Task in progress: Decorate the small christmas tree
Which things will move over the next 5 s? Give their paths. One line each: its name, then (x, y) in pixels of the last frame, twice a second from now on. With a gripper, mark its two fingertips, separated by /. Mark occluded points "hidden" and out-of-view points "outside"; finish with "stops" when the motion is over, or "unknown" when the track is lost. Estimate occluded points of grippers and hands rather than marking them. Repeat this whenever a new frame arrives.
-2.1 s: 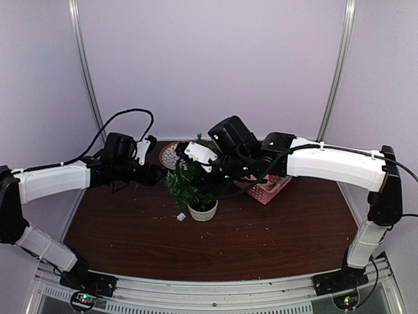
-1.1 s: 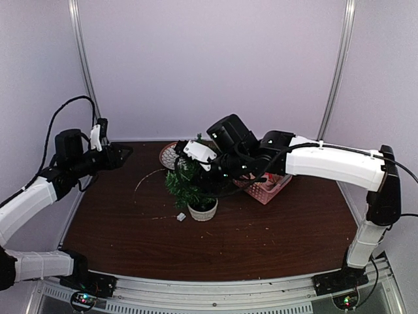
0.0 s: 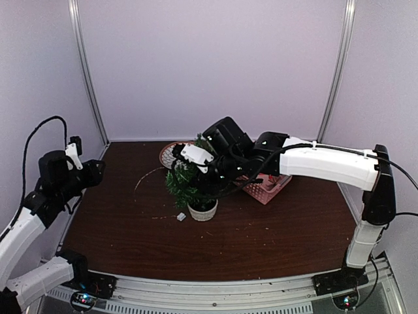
wire string lights with white battery box: (167, 195) (167, 195) (170, 197) (170, 198) (171, 199) (172, 199) (170, 196) (165, 187) (162, 177) (161, 165) (164, 155)
robot's left gripper: (98, 167)/(106, 164) (142, 187)/(147, 185) (162, 207)/(169, 208) (166, 210)/(172, 214) (172, 215)/(176, 219) (175, 216)/(177, 218) (173, 213)/(173, 213) (159, 196)/(159, 196) (149, 167)/(149, 167) (147, 131)/(147, 131) (151, 103)/(151, 103)
robot's right gripper: (191, 184)/(195, 177) (190, 183)/(194, 177) (190, 184)/(194, 178) (189, 184)/(193, 178) (189, 184)/(193, 178) (190, 184)/(193, 178) (189, 184)/(193, 178) (189, 184)/(193, 178) (189, 185)/(193, 178) (188, 185)/(194, 174) (187, 184)/(196, 169)

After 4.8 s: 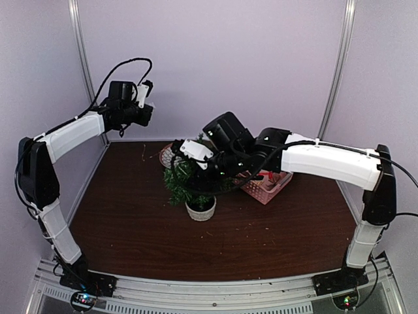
wire string lights with white battery box: (163, 156) (166, 153) (166, 154) (175, 154) (179, 157) (183, 160) (184, 161) (185, 161) (187, 161) (188, 162) (192, 168)
robot's left gripper: (149, 112)/(149, 112) (153, 100)/(153, 100) (147, 101)/(147, 101) (170, 87)/(170, 87) (194, 86)/(194, 86) (205, 89)/(205, 89) (207, 93)/(207, 93) stops
robot's right gripper: (187, 184)/(195, 171) (187, 182)/(198, 164) (187, 183)/(198, 162) (205, 138)/(219, 126) (212, 105)/(222, 102) (201, 108)/(209, 106) (201, 98)/(206, 97) (200, 99)/(204, 98) (200, 110)/(205, 109) (202, 104)/(206, 103) (204, 101)/(204, 101)

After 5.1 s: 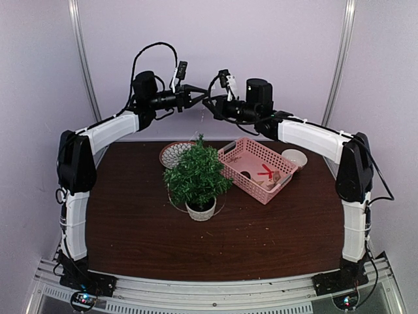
wire string lights with white battery box: (193, 170) (195, 170) (195, 168) (195, 165) (195, 165) (195, 165) (195, 165) (195, 163) (195, 159) (194, 155) (196, 154)
robot's left gripper: (209, 94)/(209, 94) (186, 98)/(190, 100) (147, 133)/(154, 135) (158, 184)/(164, 189) (165, 187)/(169, 190) (166, 186)/(166, 186) (163, 185)/(168, 187) (171, 187)/(172, 188) (165, 178)/(165, 178) (167, 167)/(167, 167) (170, 162)/(170, 162)
robot's right gripper: (205, 101)/(205, 101) (208, 99)/(208, 99) (210, 94)/(210, 94) (211, 90)/(211, 90) (211, 89)/(211, 89) (211, 89)/(211, 89) (211, 89)/(211, 89) (211, 89)/(211, 89) (211, 88)/(211, 88) (213, 88)/(213, 88) (216, 97)/(216, 97)

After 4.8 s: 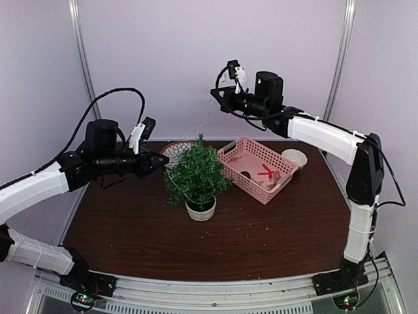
wire string lights with white battery box: (195, 154) (198, 154) (199, 155) (198, 156) (199, 158) (205, 160) (211, 163) (205, 167) (198, 169) (194, 171) (190, 173)
robot's left gripper: (168, 160)/(168, 160) (172, 155)/(172, 155) (175, 155)/(175, 155) (162, 151)/(162, 151) (167, 166)/(167, 166) (175, 158)/(175, 158) (179, 163)/(179, 163) (178, 161)/(182, 162) (167, 151)/(179, 154) (159, 154)/(170, 157) (150, 156)/(159, 161)
robot's right gripper: (213, 92)/(213, 92) (223, 99)/(223, 99) (228, 107)/(228, 107) (229, 109)/(229, 109) (229, 109)/(229, 109) (246, 114)/(246, 114) (256, 136)/(256, 136) (238, 164)/(238, 164) (222, 167)/(222, 167) (208, 174)/(208, 174) (201, 175)/(201, 175)

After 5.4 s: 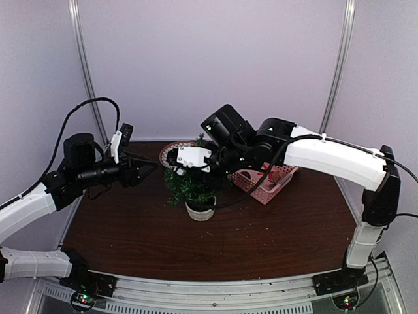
robot's left gripper: (148, 160)/(157, 166) (148, 163)/(156, 169) (148, 165)/(155, 171) (156, 173)/(164, 181) (168, 180)/(177, 187) (171, 181)/(181, 188) (165, 178)/(177, 185) (158, 169)/(171, 178) (141, 159)/(155, 162) (143, 160)/(157, 162) (144, 161)/(159, 163)
robot's right gripper: (194, 178)/(194, 176) (195, 182)/(195, 178) (192, 177)/(192, 177) (192, 184)/(192, 181) (192, 184)/(192, 181) (192, 186)/(193, 179) (191, 187)/(193, 170) (193, 176)/(198, 157) (241, 135)/(252, 129) (258, 169)/(266, 166) (273, 191)/(282, 188)

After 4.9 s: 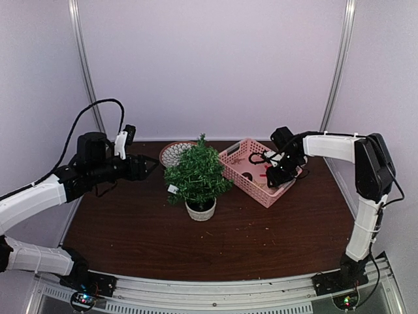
pink plastic basket: (259, 173) (270, 181) stops
shiny copper-red bauble: (247, 177) (257, 185) (257, 185) (258, 184) (259, 166) (259, 145) (247, 146) (221, 166) (205, 168) (202, 166) (201, 167)
robot's left gripper: (144, 160)/(158, 162) (144, 161)/(159, 163) (145, 162)/(159, 164) (145, 162)/(159, 164) (144, 161)/(158, 163) (142, 158)/(155, 162) (150, 158)/(159, 167) (164, 168)/(168, 178) (172, 170)/(173, 176) (181, 173)/(183, 180) (184, 169)/(187, 176)
robot's right gripper: (270, 186)/(278, 183) (277, 192)/(287, 189) (259, 181)/(271, 177) (255, 187)/(265, 183) (257, 179)/(265, 177) (261, 146)/(268, 144) (249, 146)/(253, 142) (227, 180)/(229, 171) (206, 171)/(211, 164) (204, 171)/(209, 165) (202, 172)/(208, 166)

